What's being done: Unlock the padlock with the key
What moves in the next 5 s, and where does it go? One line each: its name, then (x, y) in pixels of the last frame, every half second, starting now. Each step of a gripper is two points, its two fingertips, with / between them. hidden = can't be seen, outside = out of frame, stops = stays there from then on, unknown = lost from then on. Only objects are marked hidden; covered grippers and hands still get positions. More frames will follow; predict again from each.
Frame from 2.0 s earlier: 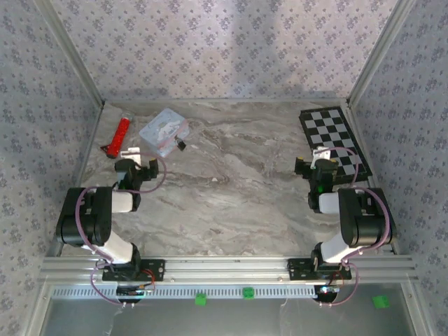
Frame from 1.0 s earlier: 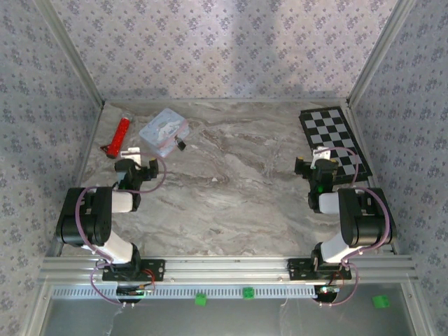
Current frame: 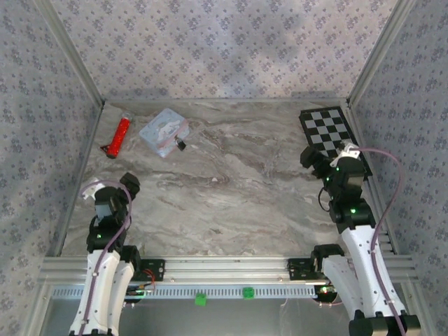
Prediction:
small metal key: (216, 231) (216, 231) hidden hidden hidden hidden hidden hidden (226, 194) (226, 193) (224, 188)
robot's left gripper: (111, 195)/(128, 177) (154, 199)/(174, 193) (158, 189)/(180, 189) (153, 189)/(176, 188) (153, 190)/(176, 188) (154, 193)/(177, 191) (167, 191)/(187, 189) (206, 182)/(219, 183) (221, 188)/(227, 189) (224, 189)/(225, 189) (224, 187)/(224, 187)
robot's right gripper: (308, 148)/(331, 159) (245, 202)/(268, 195) (215, 229)/(234, 216) (215, 236)/(224, 229) (219, 234)/(222, 232) (221, 229)/(221, 229) (226, 208)/(227, 208) (228, 201)/(228, 201) (226, 199)/(226, 199) (226, 199)/(226, 199) (227, 197)/(232, 195)

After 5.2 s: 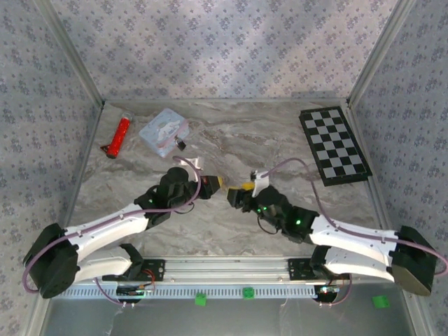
small metal key: (223, 185) (226, 178) (228, 171) (227, 170) (226, 169) (224, 169) (223, 169) (223, 169) (222, 169) (227, 168) (250, 175)
robot's left gripper: (220, 179)/(221, 179) (219, 170)/(220, 170) (229, 165)/(229, 165) (230, 165)/(230, 165) (228, 165)/(228, 165) (223, 165)/(223, 165) (221, 165)/(221, 164) (220, 164)/(220, 164) (219, 164)/(219, 164) (209, 171)/(216, 166) (176, 166)/(188, 163)
robot's right gripper: (229, 188)/(242, 186) (236, 175)/(244, 176) (232, 174)/(238, 175) (230, 170)/(232, 171) (231, 169)/(232, 170) (226, 168)/(227, 169) (225, 168)/(225, 169) (224, 169)/(225, 170) (223, 170)/(223, 170) (227, 171)/(228, 171) (257, 174)/(257, 174)

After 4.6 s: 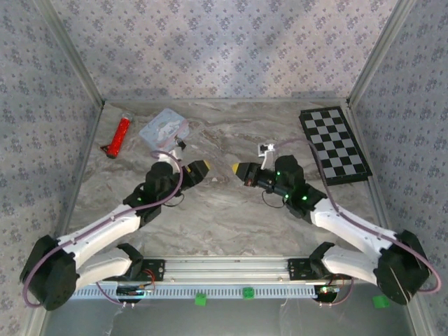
light blue tin box: (165, 132) (165, 132) (165, 132) (164, 132) (164, 130) (163, 129) (166, 131) (188, 144) (209, 156) (215, 158) (217, 157)
small black padlock: (181, 144) hidden hidden hidden hidden hidden hidden hidden (221, 178) (223, 178) (225, 178)
small metal key: (230, 167) (255, 178) (271, 184) (274, 182) (274, 182) (274, 182) (273, 184) (268, 189) (256, 200) (247, 197) (240, 190)
robot's left gripper: (200, 169)/(208, 164) (175, 164)/(188, 161) (173, 158)/(182, 154) (175, 152)/(183, 146) (176, 147)/(184, 141) (179, 144)/(182, 141) (182, 145)/(183, 143) (199, 162)/(201, 161) (218, 181)/(220, 180) (223, 182)/(224, 180) (224, 182)/(225, 180)
robot's right gripper: (234, 167)/(234, 167) (262, 177)/(262, 177) (272, 187)/(272, 187) (274, 187)/(274, 187) (273, 187)/(274, 187) (273, 188)/(273, 187) (273, 189)/(273, 188) (270, 191)/(270, 191) (260, 204)/(260, 204) (250, 202)/(250, 202) (241, 192)/(241, 192)

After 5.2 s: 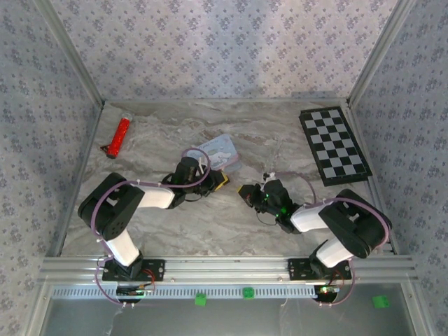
light blue tin box: (218, 156) (220, 155) (221, 154) (223, 154) stops
small black padlock: (225, 177) (228, 176) (230, 175) (231, 175) stops
robot's left gripper: (225, 181)/(226, 179) (227, 179)/(229, 177) (228, 178)/(229, 177) (229, 177)/(230, 176) (232, 177)/(233, 176) stops

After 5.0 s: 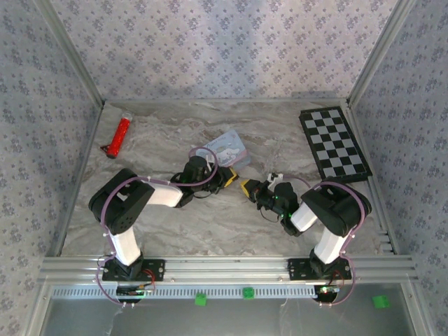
small black padlock: (234, 174) (234, 172) (234, 171) (233, 170) (232, 170) (232, 169) (232, 167) stops
small metal key: (239, 181) (238, 180) (238, 178) (237, 177) (236, 177) (235, 176) (236, 174) stops
robot's left gripper: (234, 177)/(235, 175) (233, 175)/(234, 173) (233, 174)/(234, 172) (233, 174)/(234, 172) (233, 173)/(233, 172) (231, 172)/(232, 171) (232, 170)/(232, 169) stops
robot's right gripper: (242, 183)/(242, 183) (241, 182)/(241, 182) (241, 180)/(241, 180) (243, 179)/(243, 180) (241, 179)/(241, 179) (238, 179)/(238, 179) (239, 176)/(239, 176) stops

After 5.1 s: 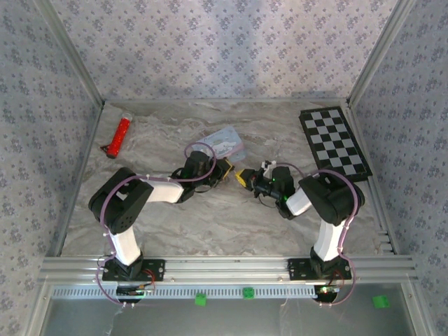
small black padlock: (230, 165) (230, 165) (228, 164) (228, 164) (227, 164) (227, 163) (227, 165) (227, 169) (227, 173) (229, 173) (226, 170)
small metal key: (234, 171) (236, 170) (234, 169) (234, 169) (233, 170) (233, 169) (233, 170) (233, 175) (232, 179) (232, 180) (228, 179)
robot's left gripper: (230, 168)/(231, 167) (231, 168)/(232, 167) (229, 167)/(230, 166) (229, 167)/(230, 166) (228, 168)/(229, 166) (228, 167)/(228, 165) (228, 165)/(228, 163) (229, 166)/(230, 165) (228, 177)/(229, 175) (229, 181)/(233, 178) (228, 187)/(234, 181)
robot's right gripper: (237, 173)/(237, 174) (239, 172)/(239, 172) (237, 172)/(237, 172) (236, 172)/(236, 172) (235, 173)/(235, 173) (235, 170)/(235, 171) (234, 169)/(234, 169) (237, 169)/(237, 169) (235, 182)/(235, 182) (234, 183)/(234, 183) (231, 186)/(231, 186)

